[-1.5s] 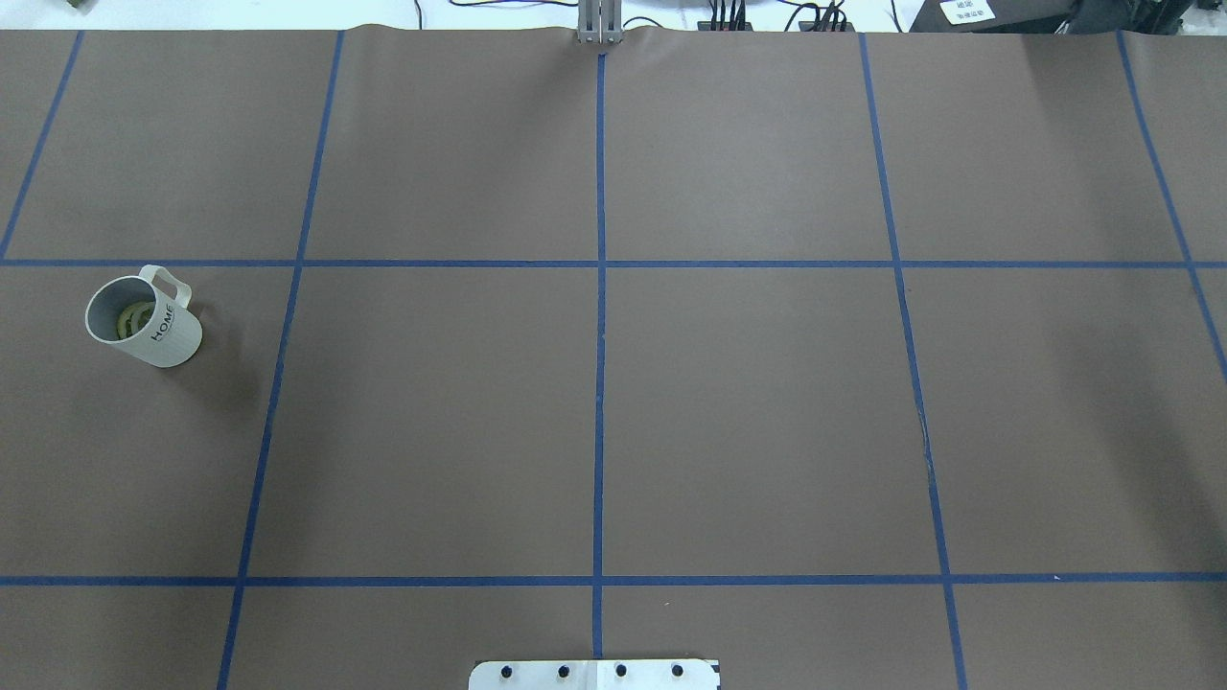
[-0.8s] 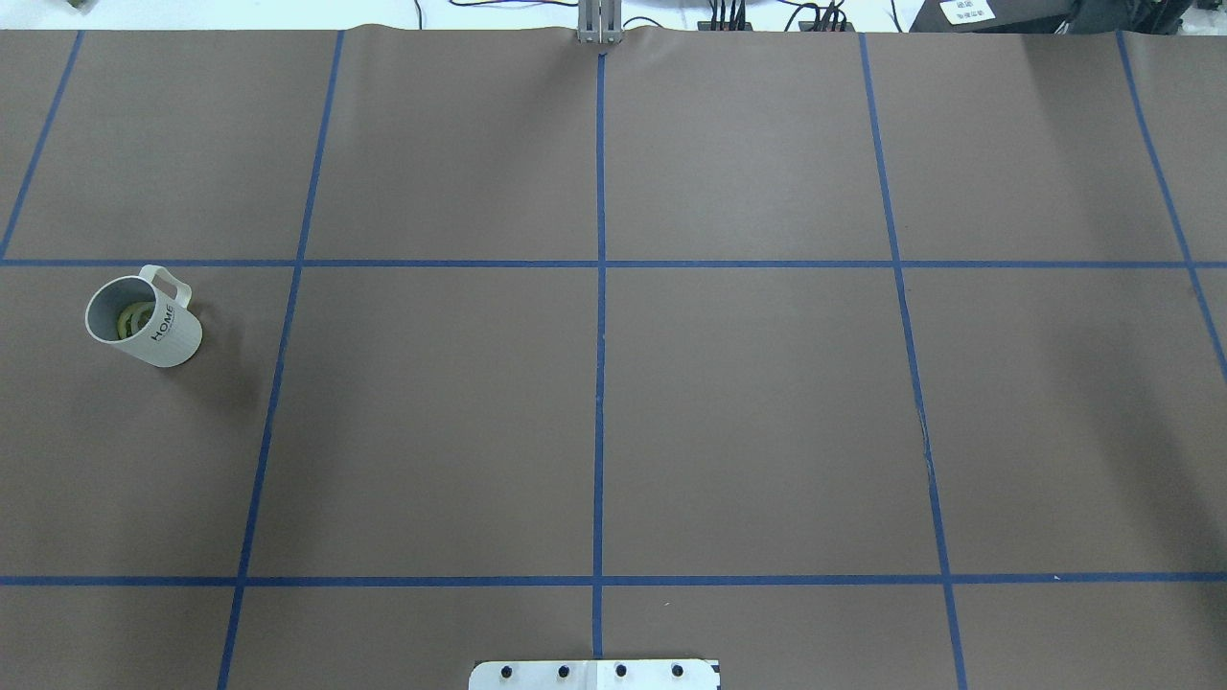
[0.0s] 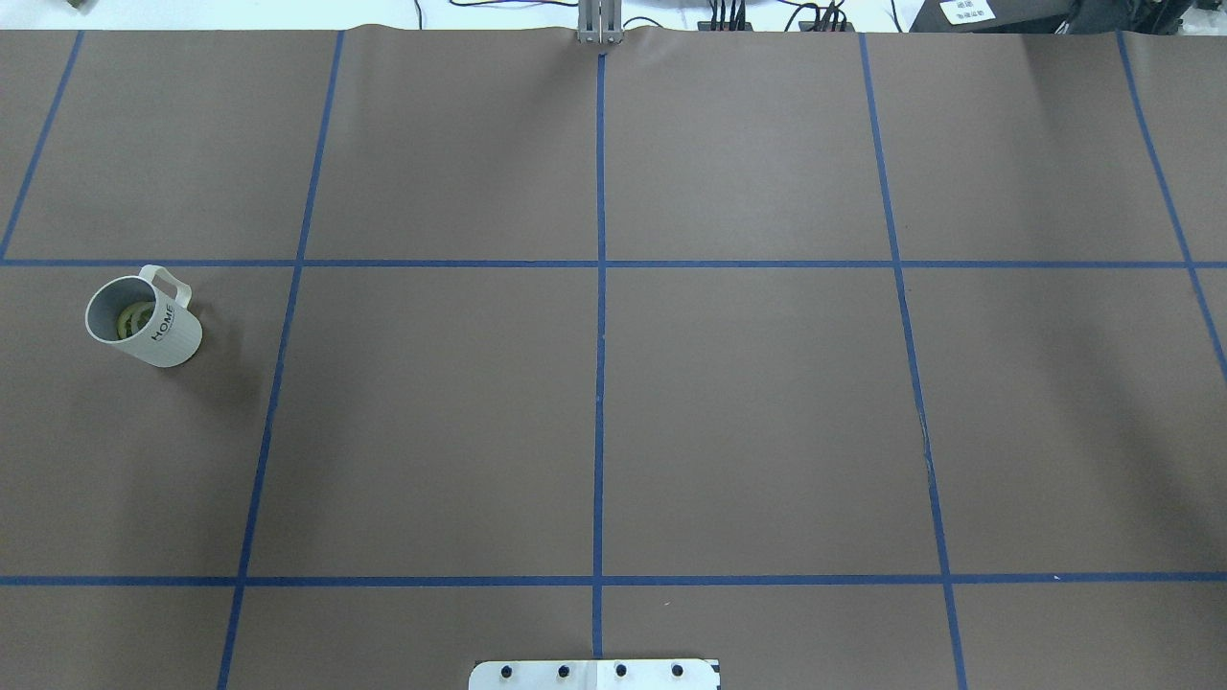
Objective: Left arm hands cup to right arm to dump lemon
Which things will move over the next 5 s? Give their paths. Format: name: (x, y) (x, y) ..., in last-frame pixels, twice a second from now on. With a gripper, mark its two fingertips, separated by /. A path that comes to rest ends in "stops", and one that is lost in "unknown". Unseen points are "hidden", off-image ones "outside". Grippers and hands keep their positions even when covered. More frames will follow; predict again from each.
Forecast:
white HOME mug: (146, 318) (146, 318) (146, 318) (146, 318) (146, 318) (161, 316) (189, 300) (273, 208) (358, 115) (431, 75) (506, 86)
lemon slice: (136, 320) (136, 320) (136, 320) (136, 320) (136, 320) (153, 317) (171, 314) hidden hidden (449, 61) (493, 79)
robot's left gripper: outside outside outside/(9, 280) (32, 305)/(105, 307) (71, 317)/(132, 319) (113, 316)/(118, 317) (134, 299)/(136, 299) (209, 206)/(212, 205) (307, 122)/(309, 120) (396, 85)/(398, 82) (464, 107)/(466, 104)
robot's right gripper: outside outside (1144, 215)/(1214, 184) (1078, 217)/(1147, 188) (1072, 216)/(1141, 186) (1071, 217)/(1139, 188) (1046, 193)/(1113, 160) (966, 138)/(1027, 95) (858, 119)/(919, 62) (720, 142)/(782, 80) (628, 161)/(693, 106)

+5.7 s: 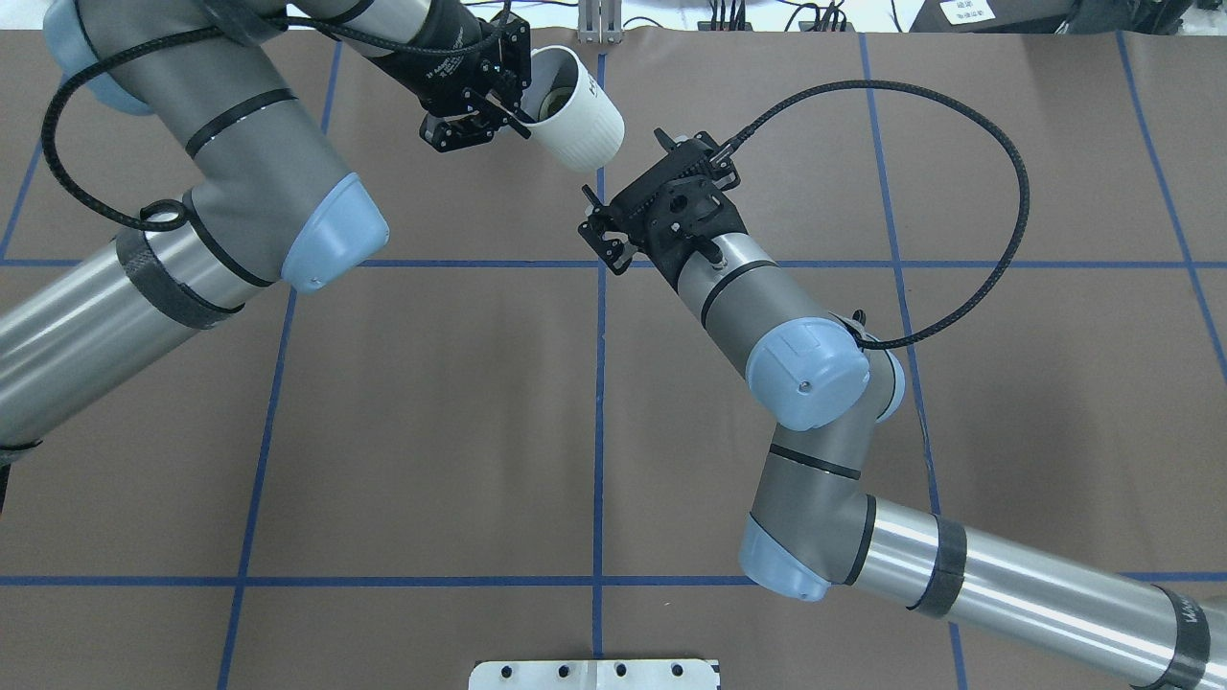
white HOME mug: (571, 109) (591, 126) (610, 142) (617, 138) (620, 139) (627, 144) (628, 146) (631, 147) (640, 146) (648, 145) (676, 135)
lemon slice: (558, 102) (577, 119) (595, 136) (602, 134) (605, 135) (613, 144) (617, 147) (623, 149) (633, 148) (644, 147) (674, 138)
robot's left gripper: (525, 129)/(527, 126) (540, 143)/(542, 140) (559, 164)/(561, 161) (568, 161)/(570, 158) (572, 161)/(574, 158) (579, 169)/(581, 166) (582, 172)/(585, 169) (585, 174)/(588, 171) (578, 185)/(595, 166) (522, 176)/(585, 113) (350, 112)/(421, 56)
robot's right gripper: (590, 188)/(655, 136) (591, 189)/(655, 135) (595, 187)/(658, 132) (596, 187)/(659, 132) (597, 188)/(659, 132) (598, 187)/(661, 131) (599, 185)/(662, 130) (599, 185)/(661, 131) (604, 186)/(662, 135) (608, 186)/(668, 135) (651, 171)/(719, 126)

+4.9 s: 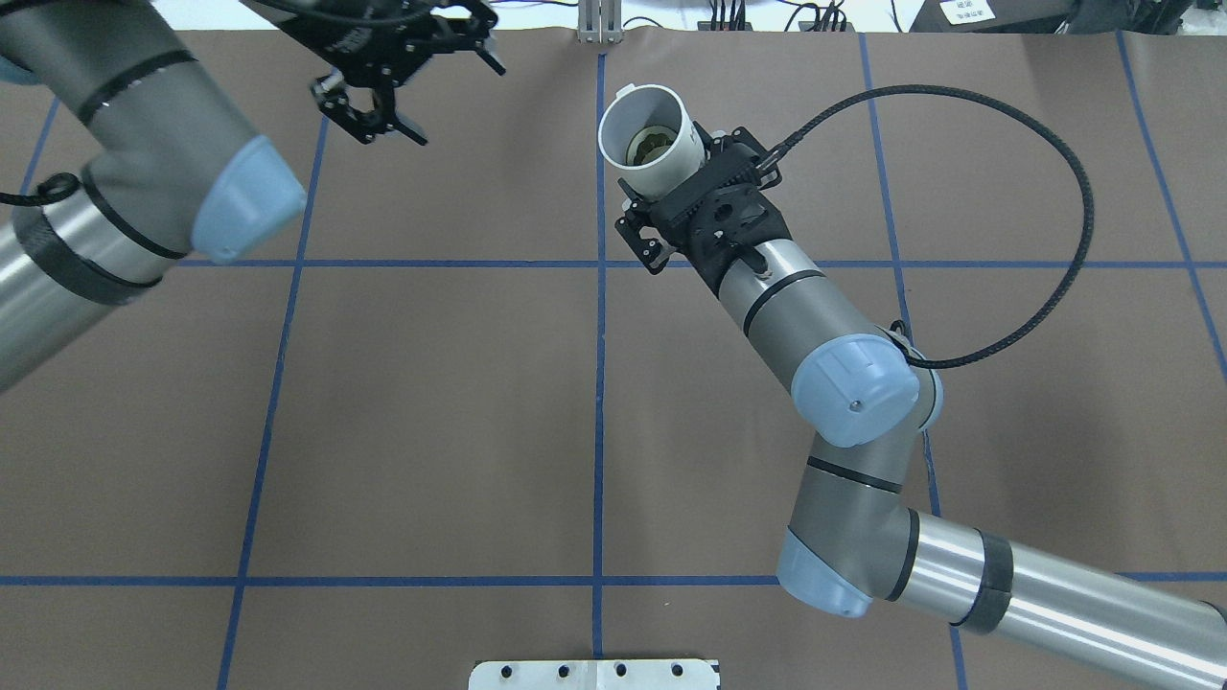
white HOME mug: (654, 144) (751, 114) (895, 108) (1009, 124) (1139, 192) hidden hidden hidden hidden hidden hidden
lemon slice: (652, 146) (745, 119) (881, 108) hidden hidden hidden hidden hidden hidden hidden hidden
robot's left gripper: (404, 127)/(473, 66) (186, 92)/(261, 65) outside/(15, 109) outside outside outside outside outside outside outside outside
robot's right gripper: (635, 177)/(700, 129) (709, 147)/(781, 110) (839, 141)/(917, 111) (974, 163)/(1053, 142) (1137, 218)/(1198, 208) outside outside outside outside outside outside

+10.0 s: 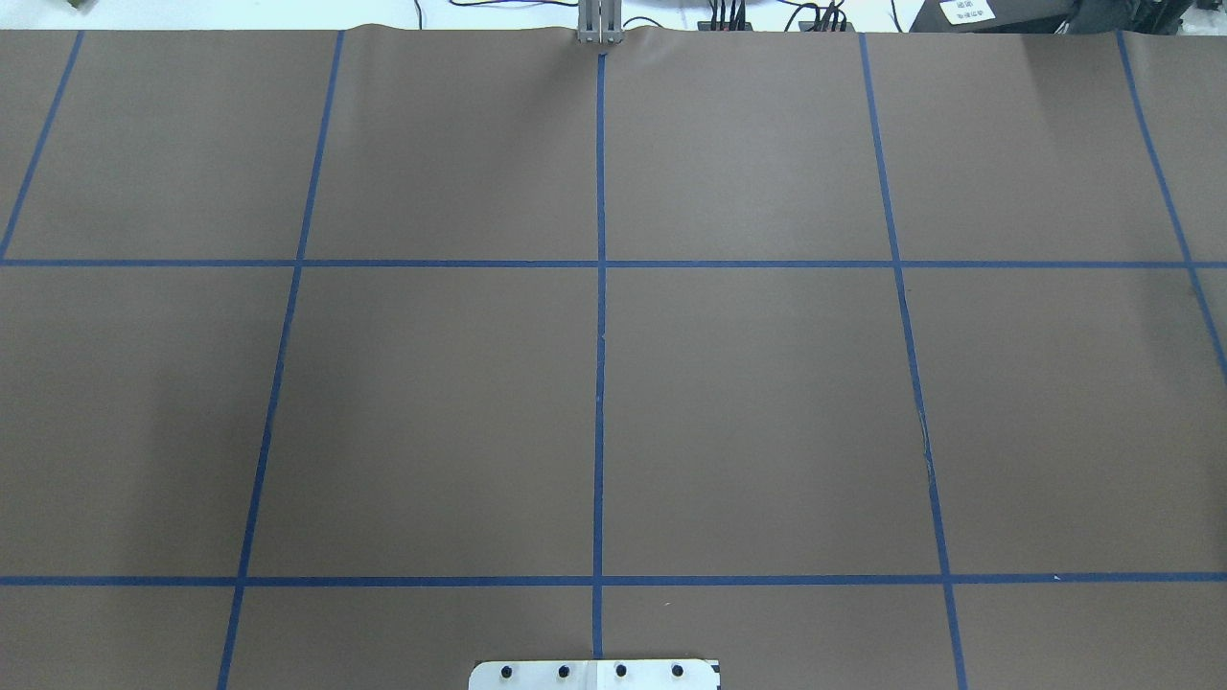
white HOME mug: hidden (1225, 195) (1181, 98) (1046, 71) (837, 80) (701, 75) (634, 67) (607, 79) (596, 98) (587, 116) (588, 121)
robot's left gripper: outside outside outside outside/(23, 105) (136, 117)/(210, 98) (261, 120)/(338, 90) (358, 112)/(433, 83) (424, 110)/(497, 76) (469, 119)/(543, 79) (484, 123)/(553, 85) (515, 132)/(561, 108)
robot's right gripper: outside outside (1133, 110)/(1182, 87) (961, 99)/(1015, 76) (782, 108)/(845, 86) (675, 110)/(741, 77) (615, 110)/(679, 70) (589, 131)/(650, 88) (573, 146)/(637, 107) (568, 153)/(635, 120) (569, 158)/(635, 125)

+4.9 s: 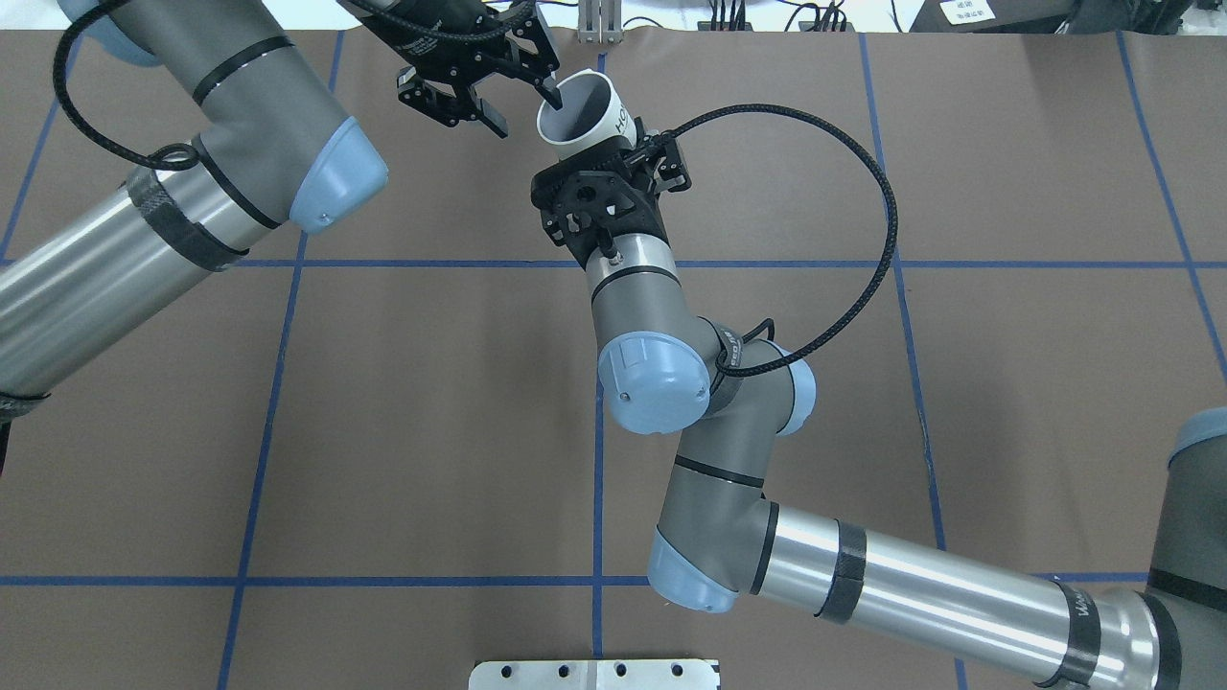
white HOME mug: (589, 121) (587, 121) (587, 121) (594, 128) (596, 132) (588, 122) (578, 109) (547, 82) (471, 84) (323, 147) (204, 220)
robot's left gripper: (504, 129)/(559, 101) (533, 139)/(564, 124) (537, 141)/(564, 128) (551, 134)/(553, 133) (549, 134)/(551, 132) (547, 131)/(549, 130) (532, 110)/(534, 109) (497, 81)/(499, 80) (406, 83)/(408, 82) (277, 134)/(279, 133) (155, 210)/(157, 210)
robot's right gripper: (569, 157)/(636, 124) (567, 158)/(634, 125) (569, 158)/(636, 125) (574, 165)/(643, 132) (567, 189)/(642, 153) (580, 240)/(659, 203) (608, 246)/(695, 207) (655, 199)/(738, 169) (760, 116)/(838, 92) (901, 83)/(980, 68) (1055, 63)/(1133, 45)

